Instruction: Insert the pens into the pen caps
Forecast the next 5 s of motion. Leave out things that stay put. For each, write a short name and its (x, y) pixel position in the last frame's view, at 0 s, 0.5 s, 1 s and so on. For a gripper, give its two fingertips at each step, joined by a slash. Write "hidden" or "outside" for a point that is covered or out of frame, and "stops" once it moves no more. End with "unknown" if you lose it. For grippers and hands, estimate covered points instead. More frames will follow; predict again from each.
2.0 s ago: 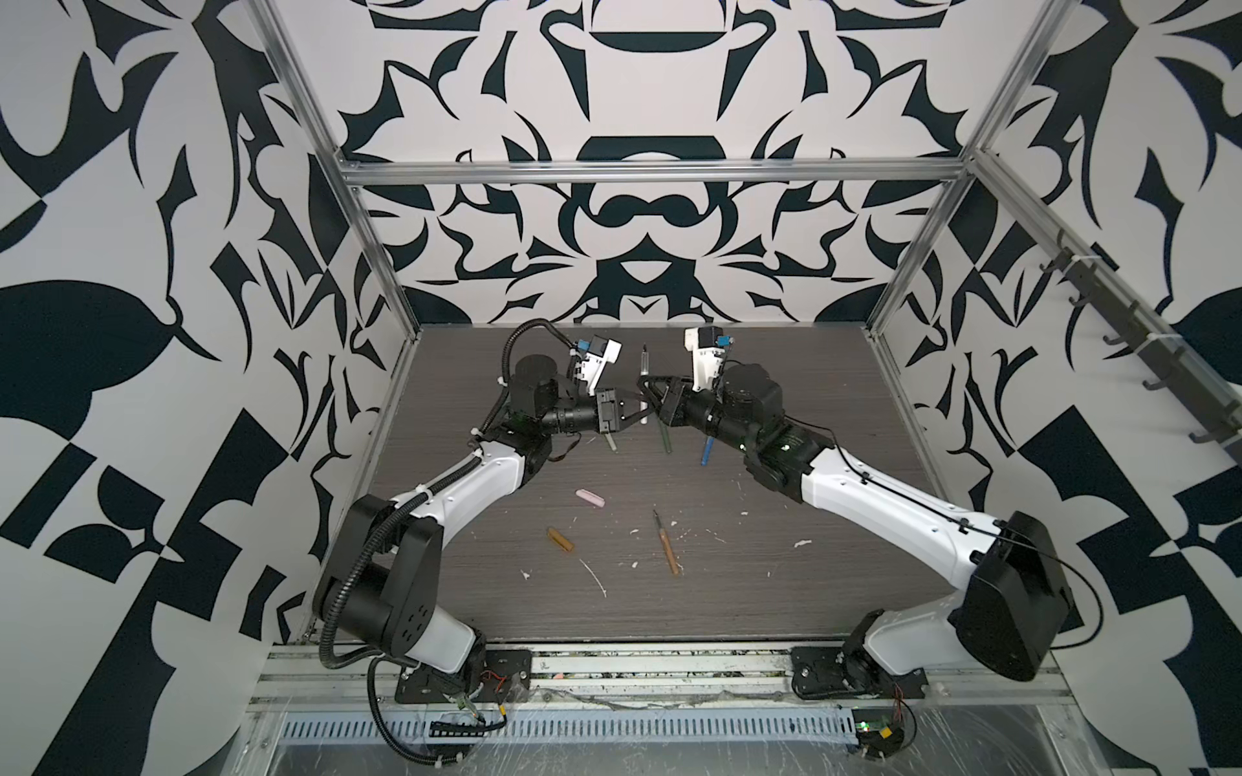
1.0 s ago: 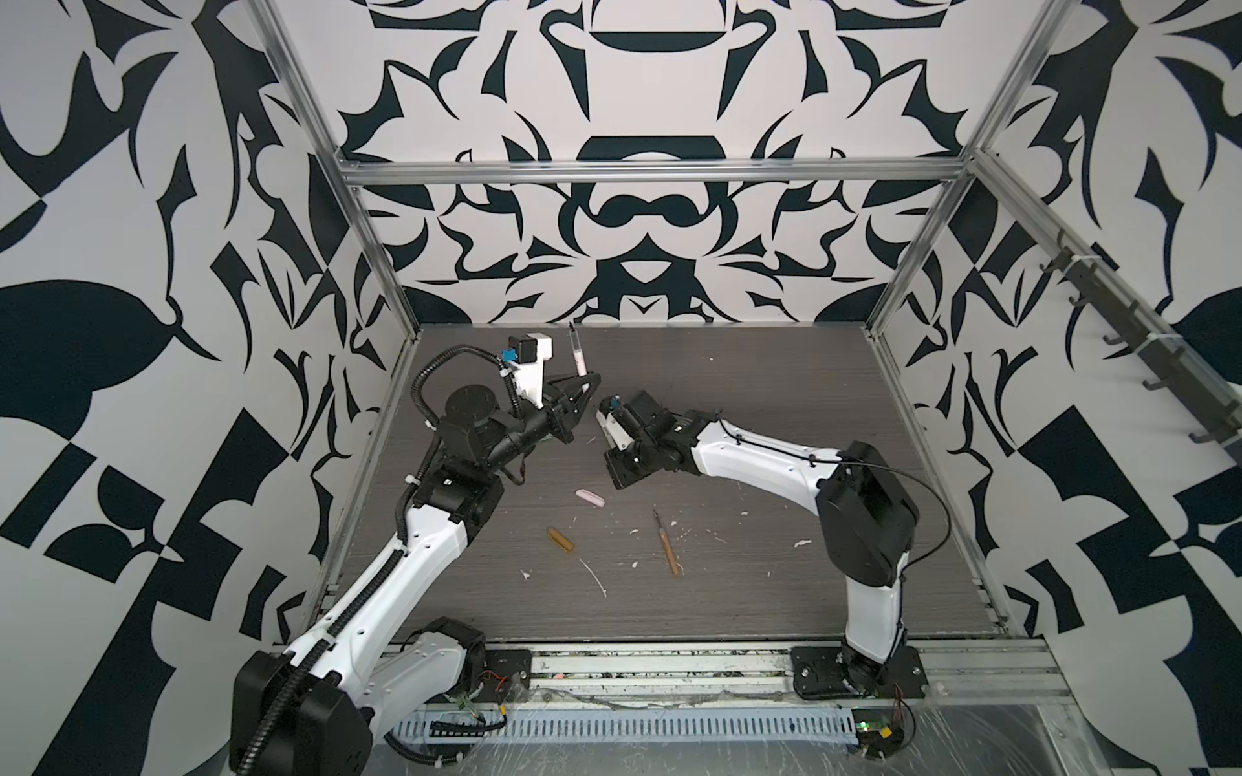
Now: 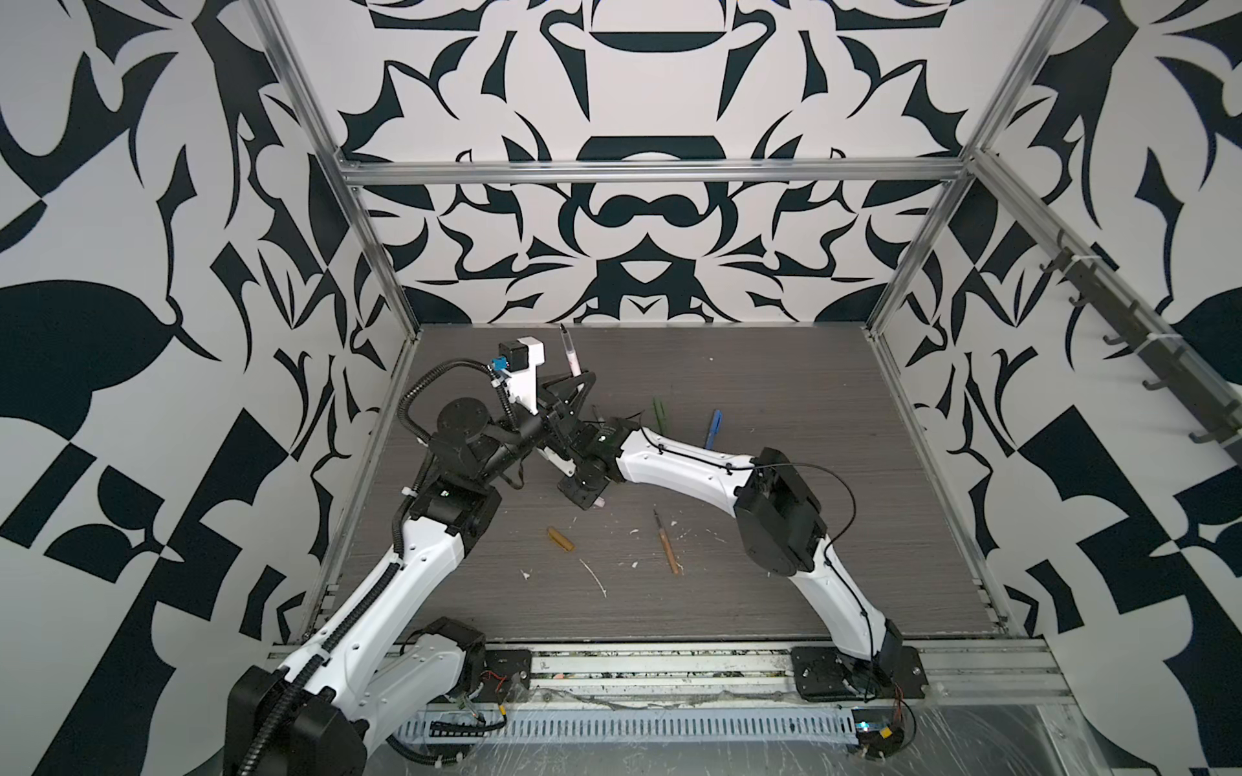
pink pen: (572, 357) (572, 357) (572, 357) (572, 357) (574, 358) (596, 371) (631, 392) (653, 408) stops
pink pen cap: (590, 497) (590, 497) (590, 497) hidden hidden hidden (689, 400) (691, 358) (675, 351) (671, 353) (666, 358)
robot's left gripper: (588, 372)/(592, 374) (587, 372)/(592, 374) (588, 372)/(592, 374) (588, 372)/(592, 374) (589, 373)/(593, 375) (598, 379)/(601, 381) (642, 409)/(644, 412) (663, 428)/(666, 432) stops
robot's right gripper: (580, 488)/(583, 484) (582, 495)/(586, 490) (584, 497)/(588, 492) (587, 501)/(592, 494) (595, 495)/(599, 490) (634, 478)/(638, 476) (683, 396)/(687, 394) (688, 348)/(693, 345) (671, 347)/(674, 344) (666, 348)/(670, 346) (662, 353)/(665, 350)

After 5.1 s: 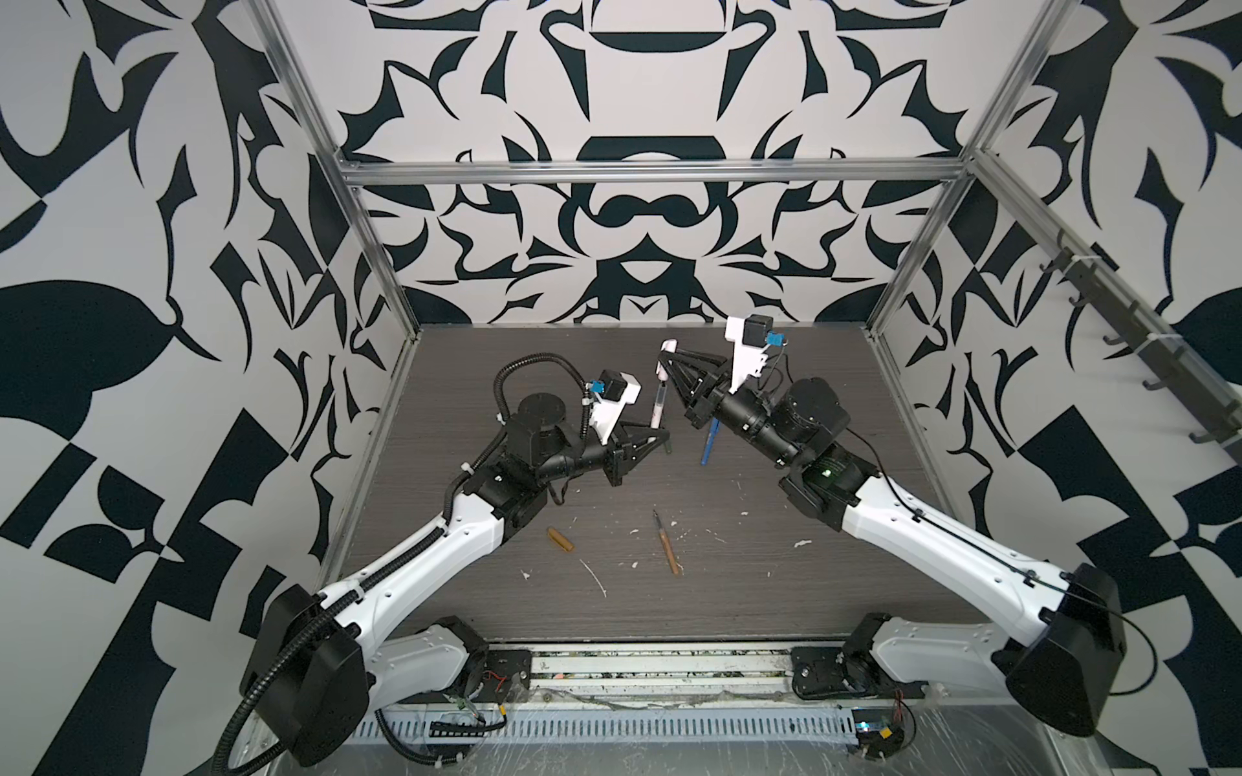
pink pen cap: (666, 359) (668, 369) (667, 375) (662, 386) (657, 389) (650, 381) (643, 374) (645, 372) (650, 376) (666, 372) (673, 372)
robot's right gripper: (661, 355)/(665, 353) (663, 365)/(667, 363) (665, 370)/(668, 368) (659, 381)/(662, 379) (653, 392)/(656, 389) (645, 411)/(654, 403) (639, 360)/(650, 352) (629, 363)/(636, 359) (636, 371)/(640, 368) (651, 371)/(655, 368) (660, 370)/(664, 368)

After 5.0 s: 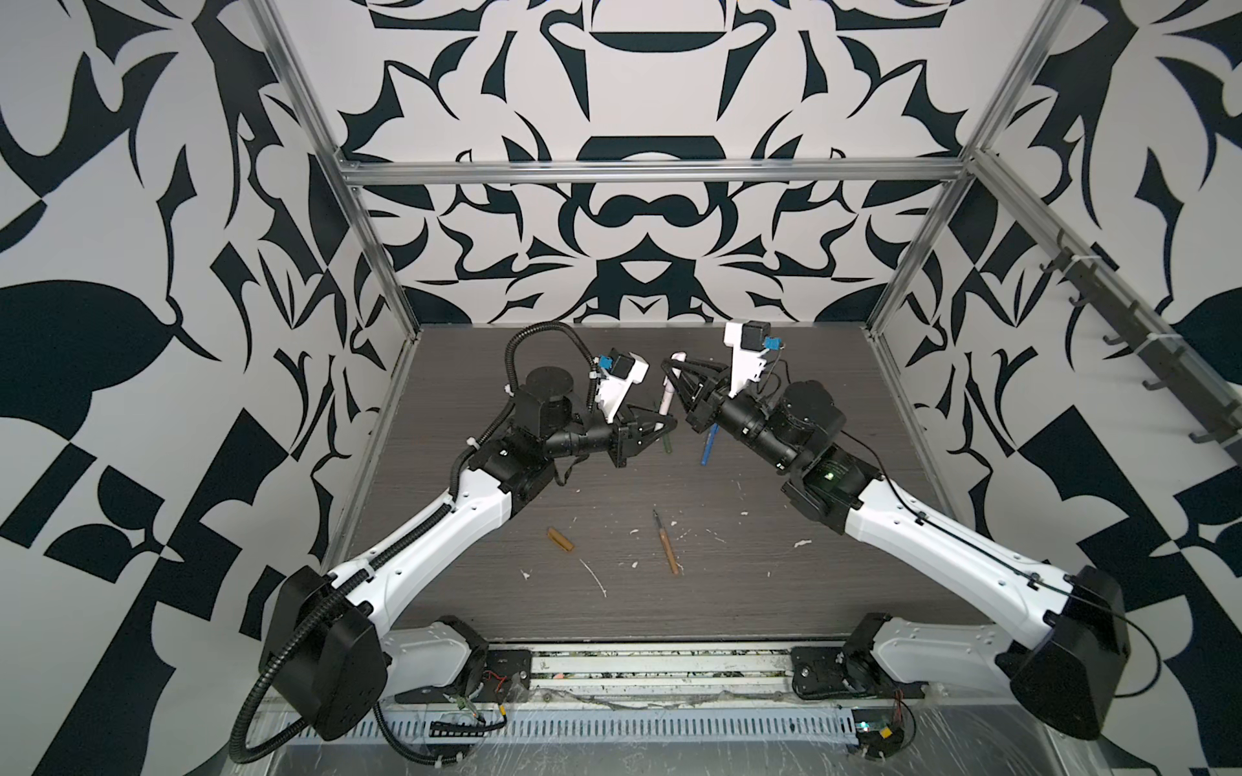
pink pen: (666, 400) (637, 404) (607, 409) hidden hidden hidden (646, 433) stops
pink pen cap: (673, 372) (639, 379) (605, 386) hidden hidden hidden hidden hidden (648, 413) stops
robot's left gripper: (670, 413)/(672, 416) (641, 416)/(644, 418) (615, 433)/(619, 433) (628, 428)/(632, 427) (644, 434)/(648, 433) (643, 445)/(647, 444) (642, 445)/(650, 444) (640, 423)/(655, 422) (554, 461)/(583, 457) (482, 485)/(524, 469) (477, 494)/(519, 479)
robot's right gripper: (660, 370)/(664, 368) (656, 380)/(665, 374) (709, 415)/(719, 412) (722, 450)/(733, 450) (738, 450)/(747, 451) (736, 454)/(744, 455) (734, 454)/(742, 455) (731, 454)/(739, 455) (680, 463)/(686, 461) (591, 512)/(603, 503) (552, 540)/(560, 531)

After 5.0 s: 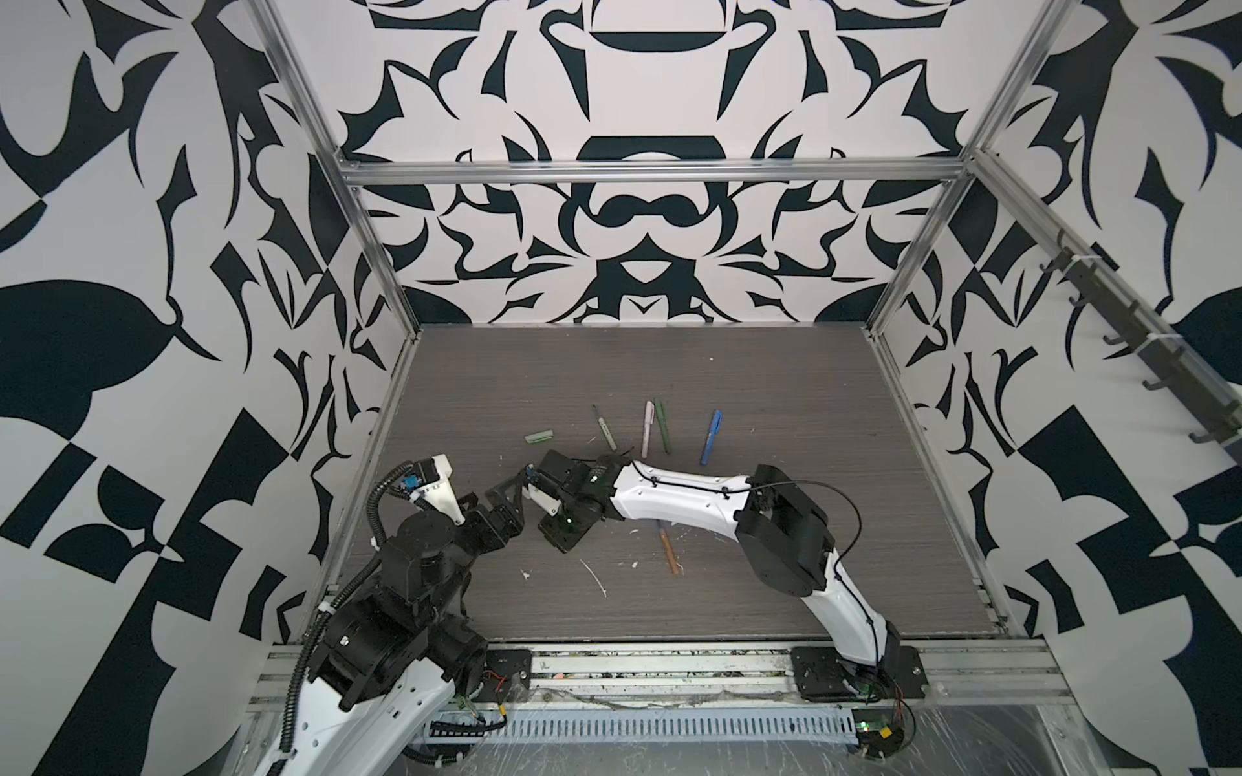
robot's left gripper: (477, 494)/(519, 480) (485, 496)/(527, 483) (487, 496)/(529, 484) (487, 496)/(530, 484) (490, 494)/(532, 482) (535, 498)/(568, 486) (621, 530)/(655, 526) (658, 532)/(689, 532) (657, 548)/(685, 553) (652, 553)/(672, 557) (635, 558)/(645, 561)
robot's right gripper: (551, 540)/(560, 531) (555, 539)/(560, 533) (555, 540)/(561, 533) (555, 541)/(559, 537) (563, 528)/(566, 524) (666, 478)/(670, 476) (715, 470)/(720, 470) (752, 454)/(758, 455) stops

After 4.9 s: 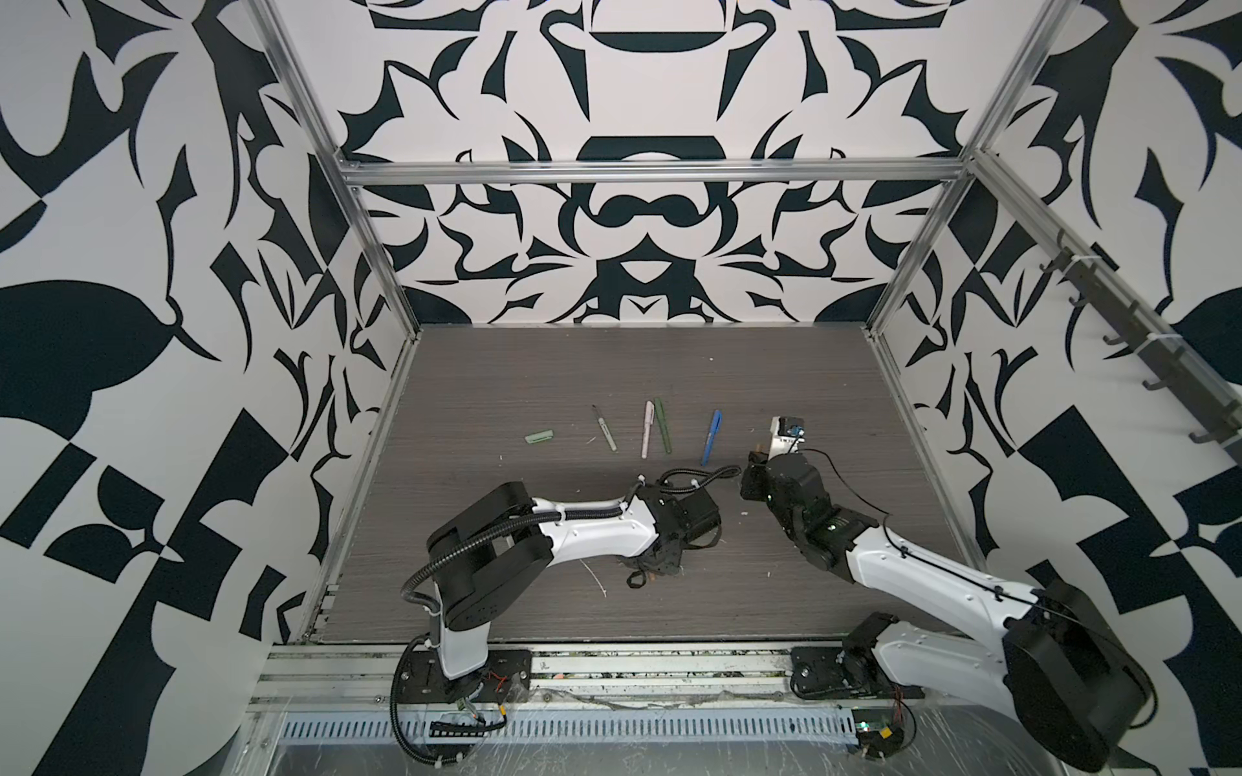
orange pen: (668, 543) hidden hidden hidden hidden hidden (670, 504) (672, 503) (675, 501) (677, 497) (680, 486)
orange pen cap: (761, 454) (761, 454) (759, 454) (754, 454) (738, 448) (720, 441) (702, 434) (696, 440) (692, 448) stops
robot's left gripper: (642, 555)/(654, 559) (621, 561)/(631, 566) (617, 562)/(629, 567) (625, 564)/(629, 565) (641, 535)/(644, 537) (658, 521)/(662, 523) (662, 518)/(665, 521) (668, 515)/(671, 518) (669, 517)/(673, 519) (671, 514)/(675, 517) (674, 507)/(678, 508)
robot's right gripper: (751, 455)/(756, 456) (750, 455)/(756, 456) (749, 456)/(755, 456) (749, 454)/(754, 454) (731, 449)/(736, 449) (711, 433)/(714, 433) (698, 427)/(700, 428) (692, 440)/(694, 440) (687, 447)/(690, 447) stops

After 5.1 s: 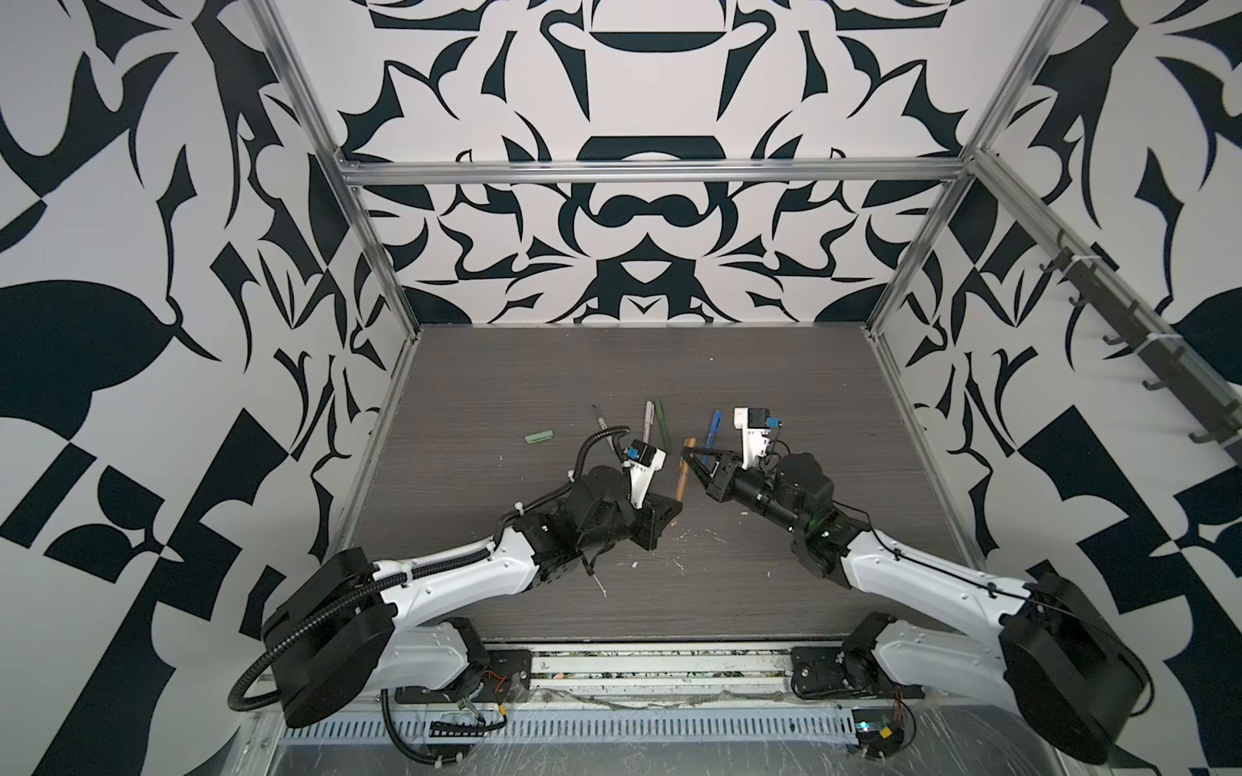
orange pen: (681, 483) (686, 477) (686, 471) (685, 474) (685, 480) (682, 479) (679, 475) (676, 470) (673, 470) (673, 461) (675, 449)
orange pen cap: (687, 456) (692, 451) (694, 450) (693, 454) (693, 454) (690, 451) (687, 448) (682, 445) (681, 445) (679, 438) (684, 426)
robot's left gripper: (676, 502)/(679, 503) (682, 493)/(685, 494) (678, 476)/(687, 480) (677, 476)/(690, 482) (675, 493)/(690, 502) (681, 502)/(685, 505) (679, 499)/(682, 501) (674, 499)/(677, 501) (674, 500)/(678, 502) (671, 488)/(675, 490) (674, 468)/(678, 471)
robot's right gripper: (683, 453)/(686, 453) (689, 446)/(692, 446) (690, 449)/(692, 449) (691, 452)/(693, 452) (690, 452)/(693, 452) (686, 449)/(689, 449) (684, 443)/(691, 443) (680, 428)/(687, 428) (680, 431)/(684, 431) (677, 427)/(680, 426) (680, 414)/(683, 413)

